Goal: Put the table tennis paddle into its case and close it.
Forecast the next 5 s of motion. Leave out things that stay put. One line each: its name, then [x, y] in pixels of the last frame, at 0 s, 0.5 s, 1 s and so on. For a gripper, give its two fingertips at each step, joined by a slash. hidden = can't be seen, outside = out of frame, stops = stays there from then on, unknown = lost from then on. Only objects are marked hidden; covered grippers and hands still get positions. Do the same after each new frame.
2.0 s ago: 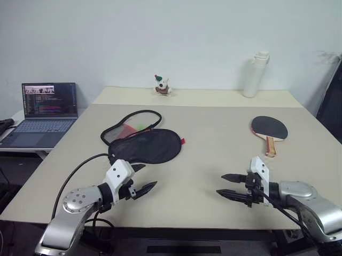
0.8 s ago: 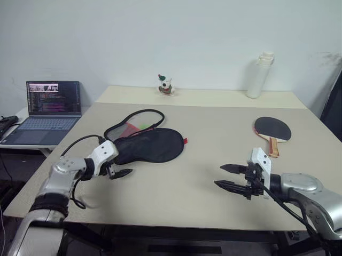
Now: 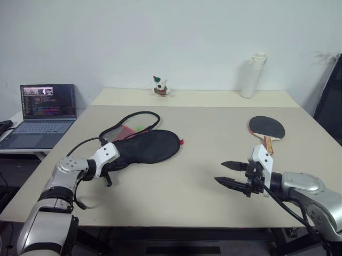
black and red paddle case: [141, 140] [164, 142] [181, 143] [178, 145] [180, 144] [176, 143] [179, 146] [184, 149] [192, 154] stops
table tennis paddle: [267, 132] [276, 134] [271, 132] [268, 131] [270, 131] [266, 130] [265, 130] stops
green zipper charm: [139, 130] [153, 130] [160, 133] [157, 133] [158, 133] [154, 133] [157, 133] [161, 134] [168, 137] stops
left gripper: [129, 163]/[127, 160] [172, 168]/[169, 165] [206, 162]/[204, 159] [181, 166]/[171, 155] [152, 155]/[141, 145] [153, 154]/[142, 145] [160, 156]/[149, 146] [167, 158]/[158, 147] [172, 159]/[162, 147] [173, 162]/[164, 149] [176, 156]/[169, 142]
right gripper: [214, 178]/[221, 164] [217, 172]/[225, 159] [223, 173]/[231, 159] [219, 158]/[229, 149] [203, 159]/[217, 154] [183, 162]/[192, 158] [197, 161]/[201, 159] [216, 161]/[218, 159] [231, 159]/[232, 157] [240, 142]/[255, 140] [254, 140]/[266, 135]

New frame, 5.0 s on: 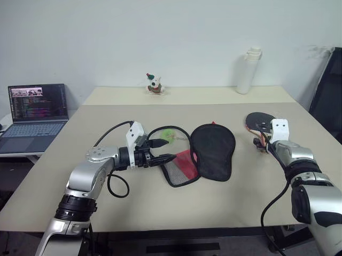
black and red paddle case: [192, 154] [192, 154] [200, 154] [196, 154] [196, 154] [194, 154] stops
table tennis paddle: [263, 128] [261, 127] [276, 137] [280, 160] [276, 160] [273, 160] [280, 141] [228, 133] [213, 139] [212, 145] [212, 145]
green zipper charm: [168, 137] [168, 137] [175, 136] [171, 136] [171, 136] [170, 136] stops
left gripper: [176, 156]/[169, 142] [175, 158]/[167, 143] [178, 161]/[171, 147] [187, 165]/[183, 147] [186, 165]/[182, 147] [182, 166]/[179, 148] [177, 166]/[172, 150] [175, 164]/[169, 149] [175, 165]/[169, 149] stops
right gripper: [254, 140]/[266, 135] [261, 141]/[266, 139] [279, 154]/[285, 150] [287, 188]/[297, 178] [275, 177]/[288, 172] [273, 174]/[282, 170] [280, 156]/[287, 153] [228, 149]/[235, 146] [213, 154]/[219, 151] [209, 155]/[216, 153] [201, 156]/[217, 151]

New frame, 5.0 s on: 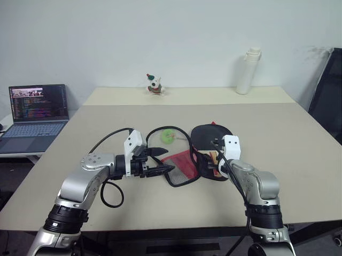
black and red paddle case: [192, 154] [192, 154] [196, 154] [204, 152] [218, 150] [218, 150] [218, 150] [214, 150] [211, 152] [206, 167] [204, 179]
table tennis paddle: [212, 145] [213, 145] [217, 145] [219, 145] [218, 145] [219, 145] [219, 146] [215, 145] [212, 148] [207, 161] [204, 172]
green zipper charm: [168, 137] [168, 137] [172, 136] [174, 135] [173, 134] [174, 135] [175, 135] [172, 135] [170, 136] [172, 142] [173, 147]
left gripper: [175, 167]/[168, 151] [156, 159]/[148, 150] [160, 156]/[156, 152] [181, 150]/[178, 146] [215, 140]/[207, 132] [189, 139]/[185, 135] [175, 137]/[173, 135] [175, 136]/[173, 134] [174, 142]/[173, 139] [172, 156]/[172, 154] [172, 169]/[171, 167]
right gripper: [201, 156]/[217, 151] [206, 156]/[220, 144] [213, 153]/[226, 139] [226, 151]/[240, 137] [249, 151]/[265, 138] [236, 151]/[251, 144] [228, 153]/[240, 151] [219, 155]/[225, 157] [217, 159]/[221, 161] [214, 175]/[217, 177] [212, 187]/[214, 189]

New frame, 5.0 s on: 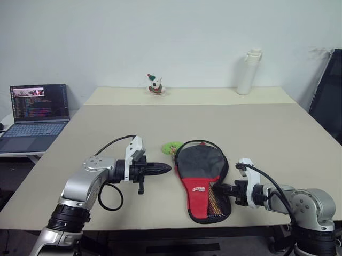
green zipper charm: [173, 147] [175, 148] [172, 148] [175, 148] [174, 147] [176, 145] [178, 140] [182, 135] hidden hidden hidden
left gripper: [172, 169]/[171, 167] [170, 167]/[170, 165] [164, 149]/[162, 147] [170, 146]/[156, 137] [176, 151]/[166, 144] [178, 150]/[173, 145] [179, 144]/[176, 140] [183, 138]/[182, 135] [199, 146]/[198, 144] [208, 147]/[206, 146] [209, 146]/[207, 145]
right gripper: [212, 187]/[214, 189] [216, 187]/[227, 187] [212, 168]/[225, 156] [193, 161]/[207, 149] [185, 163]/[199, 151] [182, 164]/[196, 153] [185, 169]/[198, 159] [187, 173]/[199, 164] [184, 180]/[196, 170] [182, 183]/[194, 173] [181, 184]/[194, 174]

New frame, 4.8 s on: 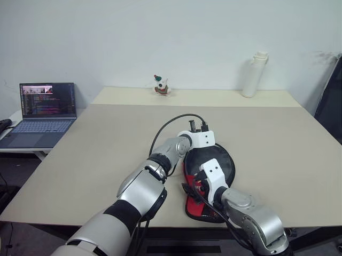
black and red paddle case: [208, 181] [208, 181] [206, 181] [203, 180] [205, 180] [204, 181] [198, 183] stops
table tennis paddle: [209, 174] [209, 174] [207, 174] [204, 173] [206, 174] [204, 174] [199, 176] stops
left gripper: [208, 146]/[206, 145] [210, 147]/[208, 145] [201, 133]/[195, 128] [192, 119]/[181, 110] [167, 139]/[157, 132] [166, 146]/[156, 138] [170, 148]/[160, 140] [182, 164]/[173, 152] [193, 170]/[184, 158] [194, 172]/[186, 161] [195, 173]/[187, 161]
right gripper: [181, 183]/[194, 174] [181, 185]/[193, 175] [184, 184]/[199, 173] [188, 184]/[204, 172] [210, 156]/[226, 150] [206, 156]/[220, 152] [198, 160]/[212, 154] [209, 153]/[222, 144] [207, 144]/[219, 135] [190, 137]/[204, 132] [181, 143]/[193, 138]

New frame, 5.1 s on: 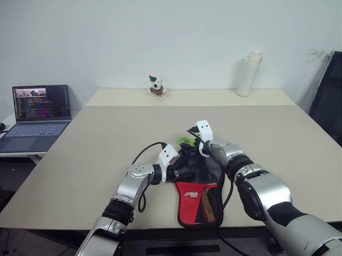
green zipper charm: [186, 142] [183, 143] [183, 143] [183, 143] [181, 142] stops
left gripper: [195, 173]/[187, 162] [196, 174]/[187, 162] [196, 174]/[188, 162] [194, 168]/[184, 158] [174, 146]/[160, 140] [168, 140]/[154, 133] [170, 142]/[156, 137] [171, 145]/[158, 140] [166, 151]/[153, 145] [162, 158]/[152, 148] [167, 157]/[157, 147]
right gripper: [180, 145]/[191, 140] [181, 149]/[188, 143] [181, 148]/[186, 145] [187, 115]/[193, 114] [194, 149]/[200, 146] [185, 180]/[195, 168] [187, 178]/[198, 166] [189, 176]/[200, 165] [197, 162]/[210, 154] [205, 149]/[216, 146] [201, 151]/[208, 149]

